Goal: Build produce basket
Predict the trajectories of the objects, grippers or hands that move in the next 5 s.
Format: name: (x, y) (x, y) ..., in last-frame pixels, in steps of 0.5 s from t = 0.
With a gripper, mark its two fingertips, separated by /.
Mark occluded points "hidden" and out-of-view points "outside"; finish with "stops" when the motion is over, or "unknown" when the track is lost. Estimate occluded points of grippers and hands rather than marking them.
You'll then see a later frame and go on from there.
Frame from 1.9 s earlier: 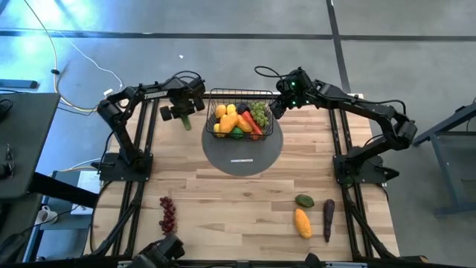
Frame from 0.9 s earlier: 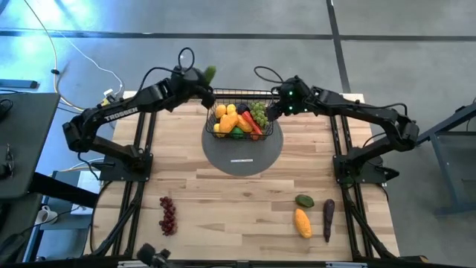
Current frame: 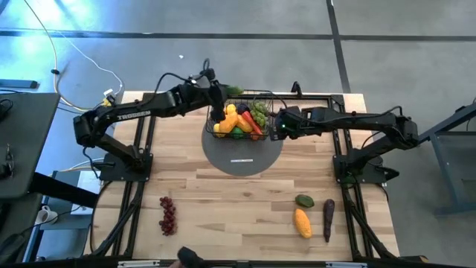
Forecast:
green cucumber: (228, 91) (244, 103) (246, 111) (247, 118) (252, 124) (252, 127) stops
robot's left gripper: (229, 86)/(230, 94) (243, 98)/(244, 105) (247, 106)/(246, 115) (250, 110)/(248, 118) (251, 113)/(247, 122) (247, 112)/(244, 121) (234, 115)/(231, 125) (226, 117)/(224, 127) (220, 133)/(218, 144) (220, 145)/(218, 155) (220, 148)/(217, 158)
robot's right gripper: (278, 133)/(286, 131) (281, 140)/(290, 139) (281, 142)/(290, 141) (281, 142)/(290, 141) (281, 142)/(290, 141) (281, 144)/(289, 143) (281, 162)/(288, 159) (290, 183)/(298, 177) (299, 195)/(307, 185) (303, 205)/(309, 193) (301, 206)/(308, 195)

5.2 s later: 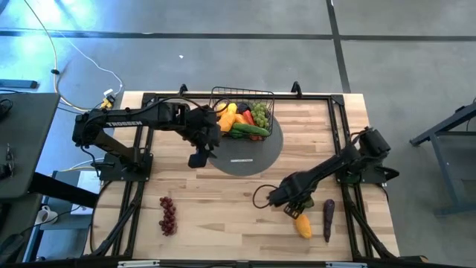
dark green avocado: (304, 201) (305, 201) (299, 194) (270, 171) (246, 143) (244, 106) (246, 94) (242, 99) (235, 101) (231, 102) (231, 102)
robot's left gripper: (218, 147)/(216, 157) (218, 147)/(216, 158) (212, 149)/(209, 159) (207, 140)/(205, 150) (201, 127)/(202, 136) (201, 120)/(202, 129) (201, 121)/(203, 129) (201, 121)/(203, 129) (201, 121)/(203, 130) (193, 121)/(196, 132) (183, 143)/(180, 154)
robot's right gripper: (301, 207)/(308, 195) (301, 203)/(306, 195) (295, 194)/(298, 190) (264, 177)/(268, 173) (239, 144)/(242, 142) (240, 104)/(243, 102) (240, 94)/(244, 91) (237, 102)/(241, 99) (237, 100)/(244, 94) (235, 94)/(243, 87) (235, 101)/(243, 96)

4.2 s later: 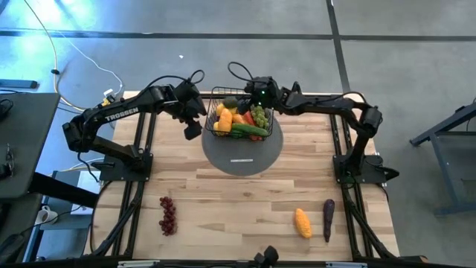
red grape bunch: (168, 216) (168, 216) (168, 216) (168, 216) (168, 216) (168, 216) hidden (168, 216) (172, 218) (178, 222) (190, 214)
robot's left gripper: (199, 118)/(202, 128) (188, 130)/(189, 141) (180, 151)/(175, 162) (176, 173)/(165, 182) (176, 198)/(163, 204) (171, 210)/(157, 215) (176, 210)/(162, 215) (179, 214)/(166, 219) (176, 216)/(171, 219) (181, 223)/(181, 223) (196, 220)/(196, 220)
robot's right gripper: (235, 97)/(243, 91) (235, 93)/(244, 88) (233, 105)/(241, 100) (240, 106)/(247, 101) (241, 114)/(248, 108) (240, 118)/(247, 111) (240, 118)/(247, 111) (240, 118)/(247, 112) (244, 121)/(250, 114) (251, 135)/(255, 126) (252, 144)/(257, 134)

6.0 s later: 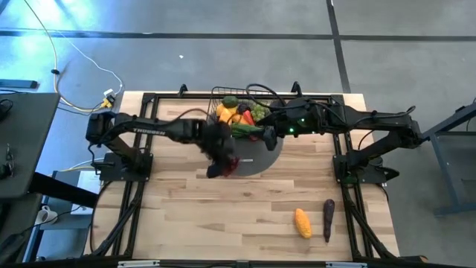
red grape bunch: (227, 160) (239, 132) (248, 103) (250, 102) (251, 103) (248, 105) (244, 108) stops
robot's left gripper: (231, 167)/(231, 167) (247, 137)/(247, 137) (252, 104)/(252, 104) (253, 101)/(253, 101) (254, 104)/(254, 105) (251, 101)/(254, 104) (249, 93)/(253, 97) (244, 80)/(247, 86) (236, 80)/(239, 86) (232, 92)/(235, 99) (231, 100)/(234, 107)
robot's right gripper: (251, 132)/(256, 124) (251, 121)/(258, 114) (253, 113)/(261, 108) (254, 109)/(263, 105) (255, 110)/(264, 106) (255, 110)/(264, 107) (254, 119)/(262, 115) (264, 150)/(273, 146) (276, 179)/(286, 175) (287, 201)/(299, 197) (297, 223)/(308, 216)

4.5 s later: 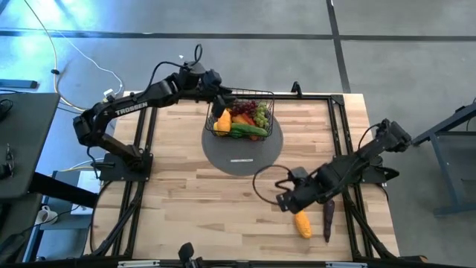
orange-yellow corn cob: (303, 223) (303, 223) (303, 223) hidden hidden hidden hidden (228, 141) (226, 123) (224, 106) (223, 106)
robot's left gripper: (232, 92)/(235, 99) (231, 100)/(234, 107) (232, 109)/(234, 117) (232, 109)/(234, 117) (232, 109)/(235, 117) (225, 102)/(228, 109) (210, 95)/(214, 102) (199, 88)/(204, 94) (197, 86)/(202, 91) (198, 84)/(203, 89) (196, 80)/(202, 86)
robot's right gripper: (287, 201)/(299, 197) (297, 223)/(308, 216) (298, 231)/(309, 225) (297, 229)/(309, 224) (298, 231)/(310, 226) (292, 228)/(298, 225) (266, 197)/(271, 194) (240, 166)/(243, 163) (224, 131)/(227, 128) (224, 107)/(229, 105) (221, 111)/(225, 110)

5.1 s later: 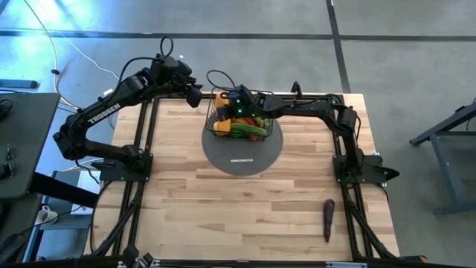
orange-yellow corn cob: (222, 106) (216, 117) stops
robot's left gripper: (196, 80)/(202, 85) (196, 80)/(202, 85) (195, 82)/(201, 87) (196, 86)/(201, 92) (200, 92)/(205, 98) (203, 96)/(207, 102) (205, 101)/(209, 107) (207, 105)/(211, 112) stops
robot's right gripper: (220, 111)/(224, 110) (215, 118)/(223, 116) (216, 122)/(224, 119) (232, 130)/(241, 124) (252, 147)/(261, 141) (274, 162)/(284, 154) (290, 172)/(299, 164) (310, 186)/(321, 182) (317, 205)/(329, 203) (322, 218)/(334, 215) (322, 219)/(334, 217)

